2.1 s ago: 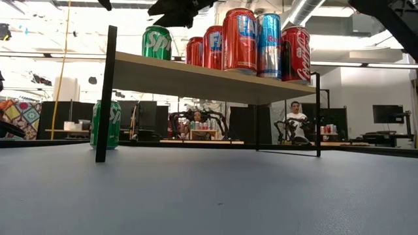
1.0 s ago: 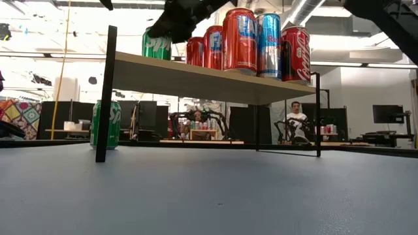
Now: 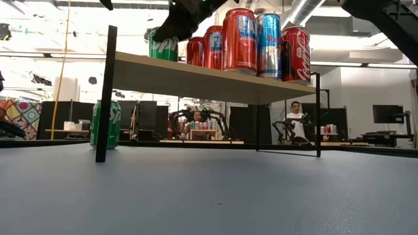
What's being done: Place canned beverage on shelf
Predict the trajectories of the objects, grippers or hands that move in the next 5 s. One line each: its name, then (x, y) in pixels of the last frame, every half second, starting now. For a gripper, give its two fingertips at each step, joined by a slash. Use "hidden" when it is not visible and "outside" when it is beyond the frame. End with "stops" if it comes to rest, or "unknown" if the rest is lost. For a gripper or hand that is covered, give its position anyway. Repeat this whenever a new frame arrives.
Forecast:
green Sprite can: (105, 125) (105, 125) (105, 125) (105, 125) (105, 125) (105, 125) (105, 125) (105, 125) (105, 125) (110, 125) (115, 125)
robot's left gripper: (112, 11)/outside (112, 11)/outside (112, 10)/outside (124, 24)/(129, 13) (117, 29)/(124, 23) (107, 64)/(117, 61) (97, 89)/(108, 87) (99, 95)/(113, 90) (97, 110)/(112, 109) (97, 124)/(109, 123) (106, 119)/(110, 118)
robot's right gripper: (152, 36)/(156, 43) (155, 39)/(158, 46) (156, 39)/(159, 47) (158, 43)/(160, 49) (163, 12)/(164, 19) outside outside outside outside outside outside

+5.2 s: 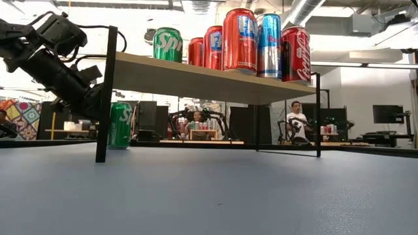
green Sprite can: (118, 125) (118, 125) (119, 125) (122, 125) (122, 125) (124, 125) (129, 125) (142, 130) (156, 137) stops
robot's left gripper: (107, 118)/(110, 117) (105, 120)/(114, 119) (106, 114)/(119, 114) (109, 118)/(120, 115) (113, 109)/(124, 107) (115, 117)/(126, 116) (120, 124)/(128, 122) (121, 120)/(125, 119) (120, 121)/(121, 121) (121, 69)/(127, 68) (145, 81)/(152, 77)

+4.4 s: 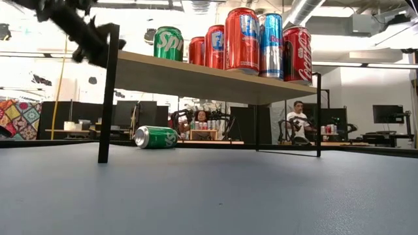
robot's left gripper: (118, 84)/(122, 84) (145, 71)/(152, 68) (148, 105)/(154, 99) (154, 116)/(159, 113) (151, 128)/(156, 126) (148, 140)/(151, 139) (148, 134)/(151, 132) (146, 126)/(147, 126) (143, 133)/(143, 132) (136, 149)/(138, 149) (128, 134)/(129, 133)

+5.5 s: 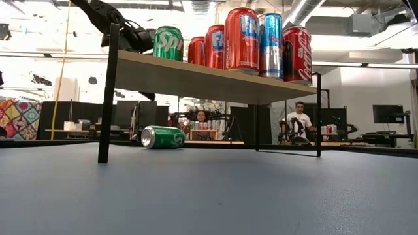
green Sprite can: (163, 137) (163, 137) (164, 137) (163, 137) (160, 130) (150, 95) (136, 24) hidden (121, 0) (127, 0) (134, 0)
robot's left gripper: (149, 101)/(150, 100) (155, 112)/(157, 108) (158, 122)/(163, 119) (155, 146)/(161, 144) (152, 144)/(157, 143) (146, 112)/(151, 110) (139, 51)/(144, 43) outside outside outside (157, 0)/outside

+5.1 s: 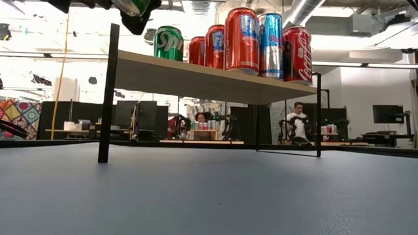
robot's left gripper: (157, 1)/outside (158, 1)/outside (156, 3)/outside (156, 4)/outside (156, 7)/outside (155, 8)/outside stops

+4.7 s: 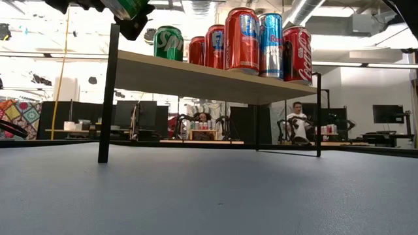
green Sprite can: (129, 0) (128, 0) (129, 0) (149, 0) (177, 10) (191, 22) (193, 25) (198, 32) (195, 34) (196, 36) (193, 37)
robot's left gripper: (152, 8)/outside (151, 7)/outside outside (139, 2)/outside outside outside (129, 11)/outside (127, 23)/outside (126, 24)/outside (127, 28)/outside (134, 39)/outside
robot's right gripper: outside outside outside outside outside outside/(191, 4) (203, 1)/(193, 9) (206, 12)/(196, 22) (202, 19)/(194, 26) (201, 16)/(191, 22) (195, 15)/(185, 19)

